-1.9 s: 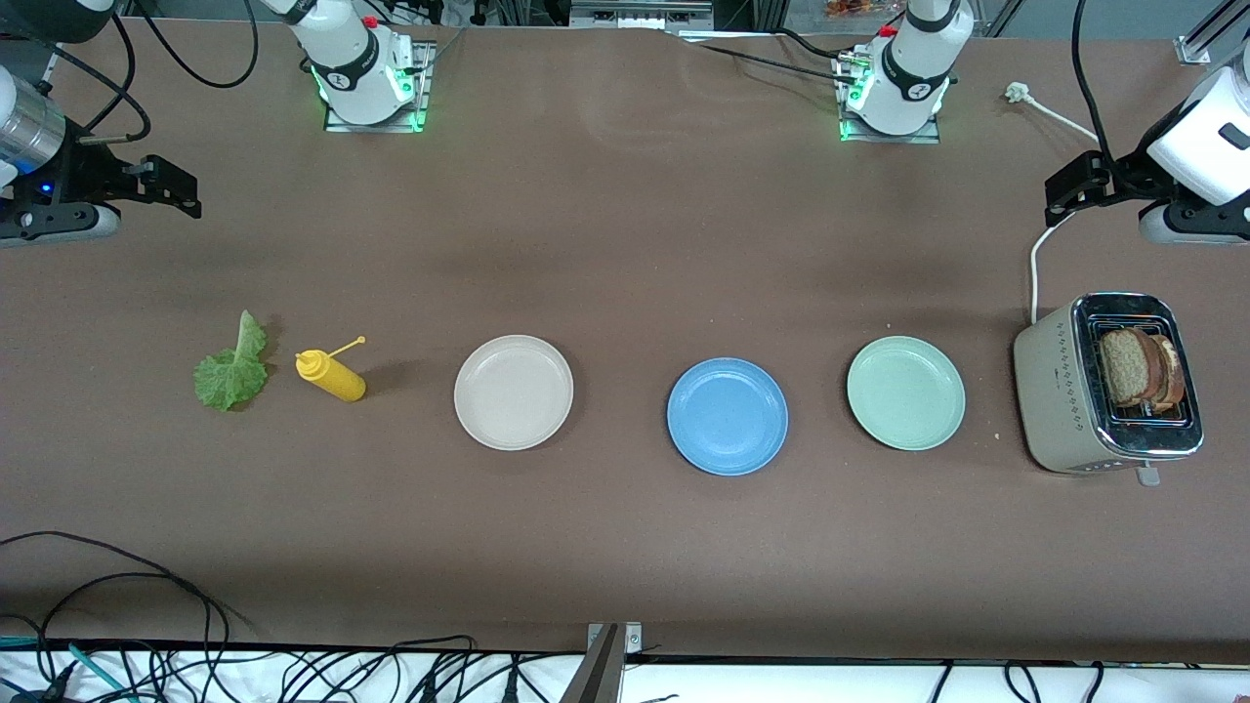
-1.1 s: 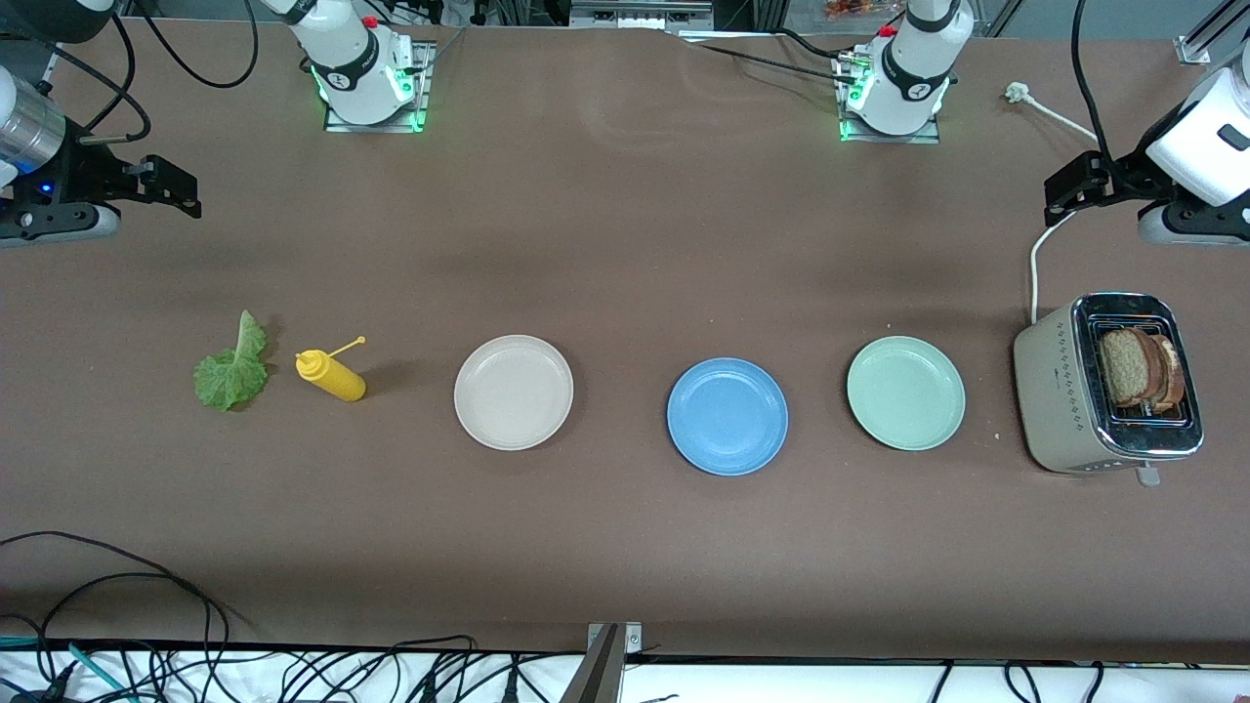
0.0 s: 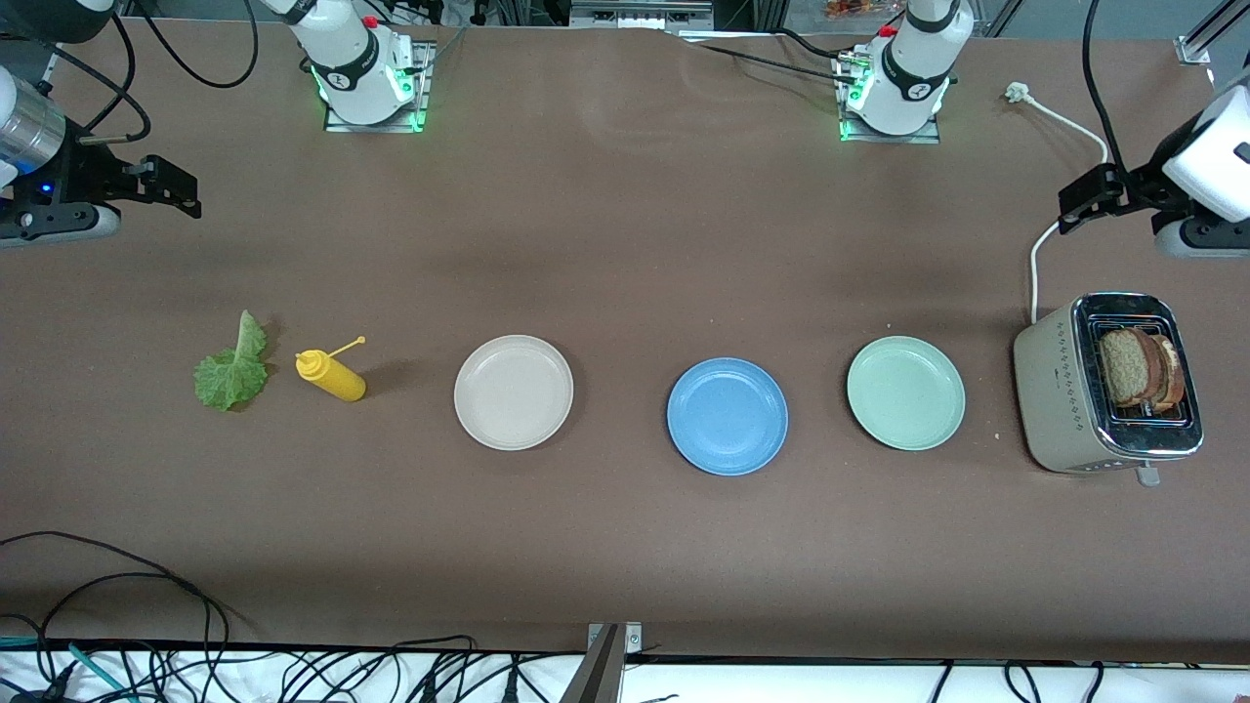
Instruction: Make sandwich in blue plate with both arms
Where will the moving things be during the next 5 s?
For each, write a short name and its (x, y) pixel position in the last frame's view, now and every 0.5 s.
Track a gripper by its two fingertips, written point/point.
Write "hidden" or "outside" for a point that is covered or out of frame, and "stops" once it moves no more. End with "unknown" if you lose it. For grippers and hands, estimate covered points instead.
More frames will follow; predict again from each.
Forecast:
robot's left gripper: (1065, 226)/(1151, 227) (1110, 272)/(1189, 263) (1150, 291)/(1240, 277) (1112, 284)/(1200, 274) (1128, 311)/(1207, 304) (1107, 348)/(1177, 343) (1104, 351)/(1173, 348) (1103, 360)/(1169, 358) (1113, 359)/(1155, 359) (1128, 359)/(1135, 359) (1130, 361)/(1137, 361)

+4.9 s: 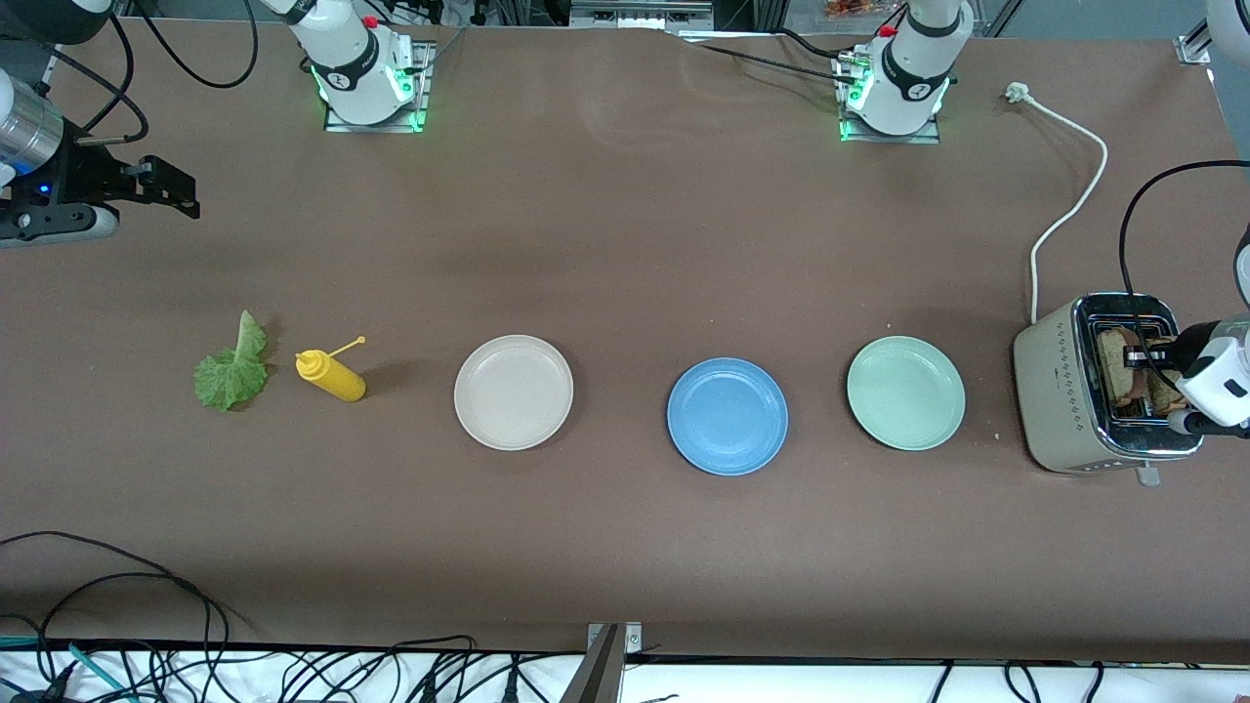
bread slice: (1117, 365) (1130, 368) (1144, 360) (1139, 336) (1064, 328) (942, 323) (858, 333) (788, 372) (750, 398) (732, 400) (713, 402)
robot's left gripper: (1128, 360)/(1136, 360) (1156, 360)/(1163, 360) (1184, 343)/(1191, 344) (1179, 313)/(1186, 314) (1118, 311)/(1124, 313) (983, 310)/(986, 312) (890, 317)/(893, 319) (824, 365)/(826, 366) (762, 404)/(764, 405) (744, 407)/(747, 407) (741, 395)/(743, 395)

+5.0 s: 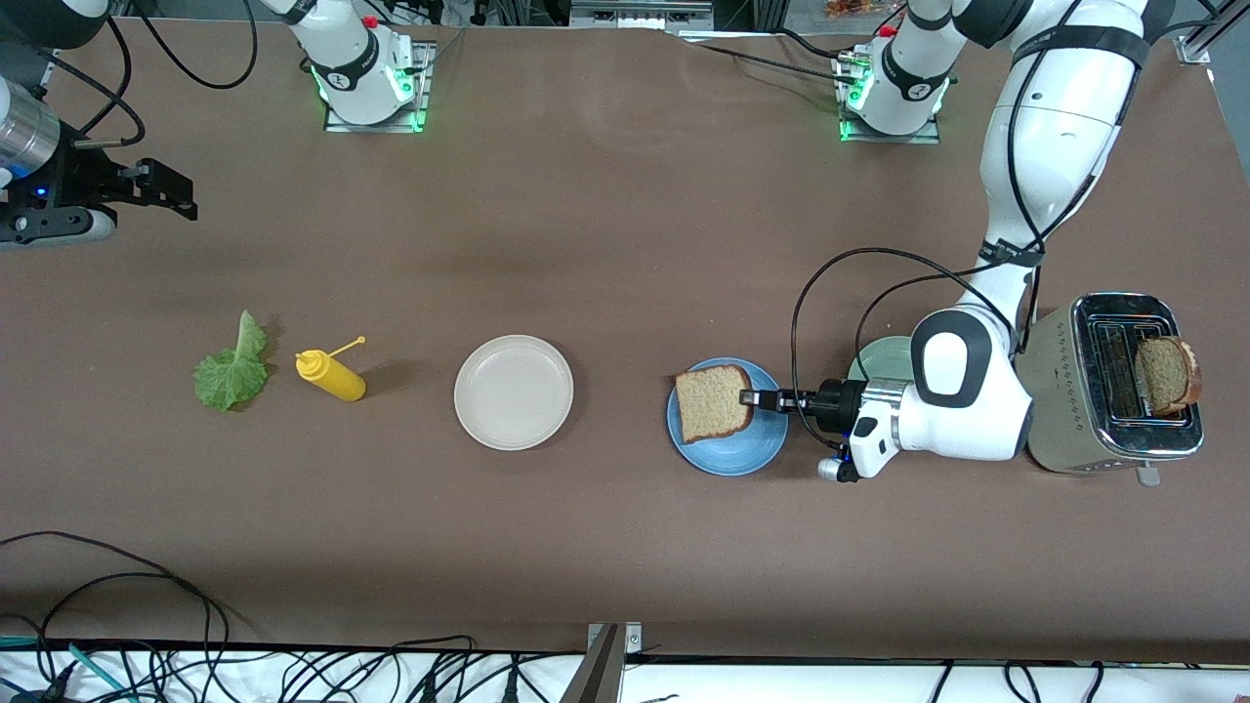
robot's left gripper: (741, 395)/(743, 395) (744, 393)/(747, 393) (744, 395)/(759, 396) (815, 410)/(836, 413) (897, 387)/(948, 405) (963, 330)/(1030, 354) (1025, 284)/(1108, 307) (1033, 261)/(1111, 267) (1007, 249)/(1084, 251) (1014, 251)/(1091, 252) (997, 288)/(1072, 291)
robot's right gripper: (117, 221)/(190, 214) (117, 220)/(190, 213) (117, 220)/(190, 213) (116, 220)/(190, 213) (115, 221)/(188, 212) (100, 245)/(170, 235) (112, 296)/(177, 288) (148, 329)/(206, 323) (175, 339)/(228, 333) (185, 345)/(237, 340) (194, 346)/(245, 343)

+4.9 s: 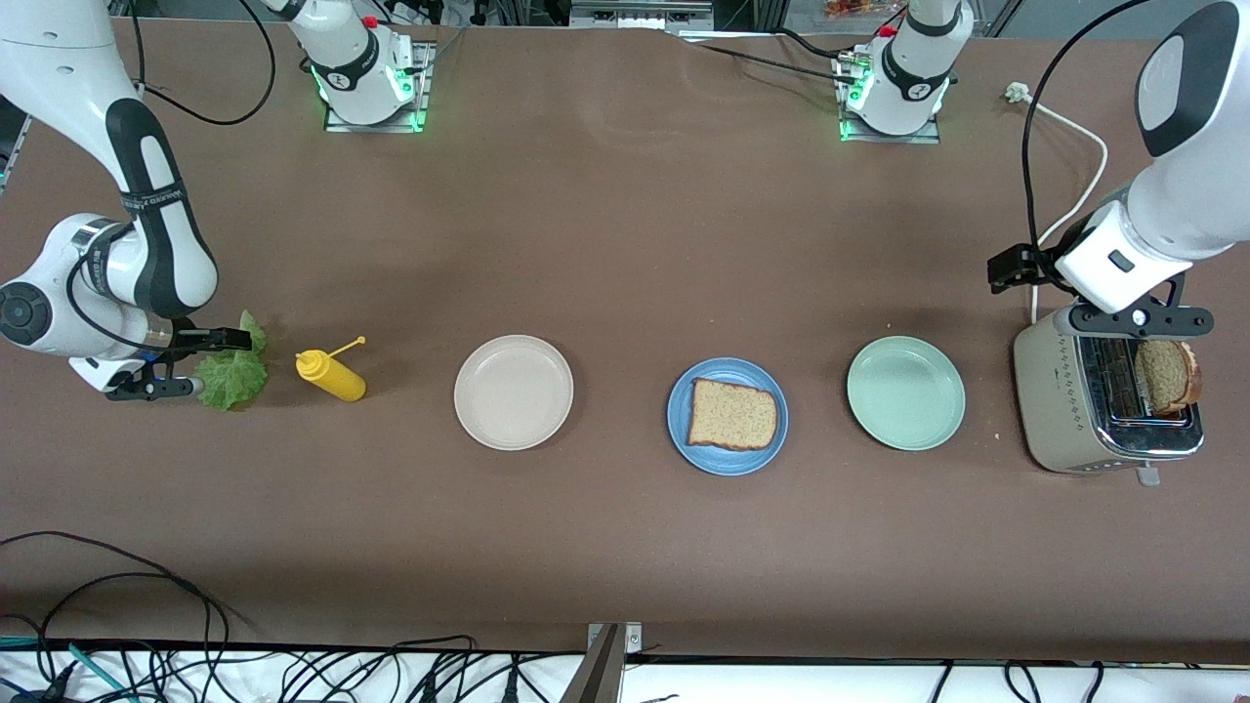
green lettuce leaf: (232, 369) (232, 369) (228, 372) (224, 375) (223, 372) (225, 353) (227, 337) (259, 326) (346, 332) (472, 343) (579, 347)
robot's left gripper: (997, 285)/(1072, 288) (1007, 286)/(1083, 289) (1042, 268)/(1123, 269) (1103, 269)/(1189, 265) (1112, 267)/(1200, 264) stops
robot's right gripper: (193, 347)/(244, 344) (198, 346)/(248, 344) (217, 349)/(242, 347) (227, 351)/(229, 351) (222, 343)/(224, 343) (221, 315)/(223, 315) (216, 298)/(218, 297) (248, 272)/(250, 271) (356, 283)/(358, 282) (487, 301)/(489, 301) (588, 301)/(590, 300)

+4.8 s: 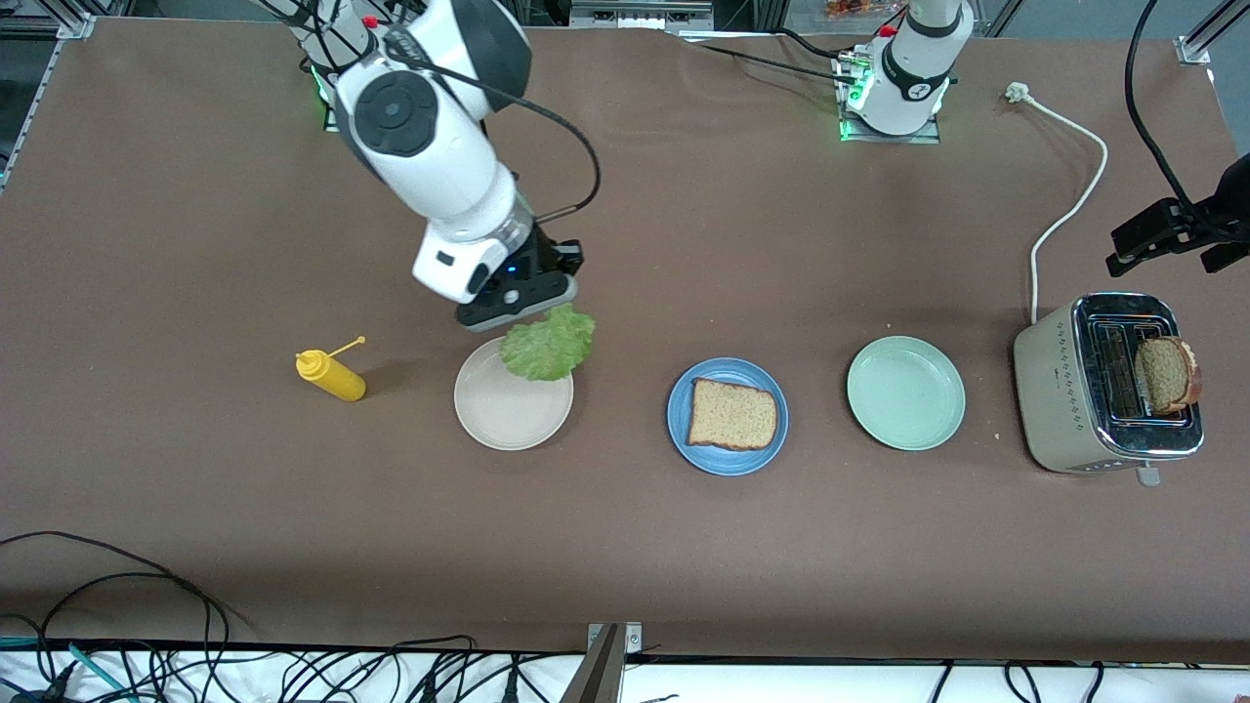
green lettuce leaf: (549, 342) (628, 356) (676, 354) (716, 359) (715, 389) (709, 406) stops
robot's right gripper: (555, 298)/(557, 297) (630, 315)/(633, 315) (686, 321)/(688, 320) (713, 328)/(715, 327) (712, 371)/(714, 370) (708, 379)/(710, 378) (710, 375)/(713, 374) (701, 383)/(722, 370) (690, 391)/(736, 362) (641, 361)/(697, 335) (510, 312)/(576, 287)

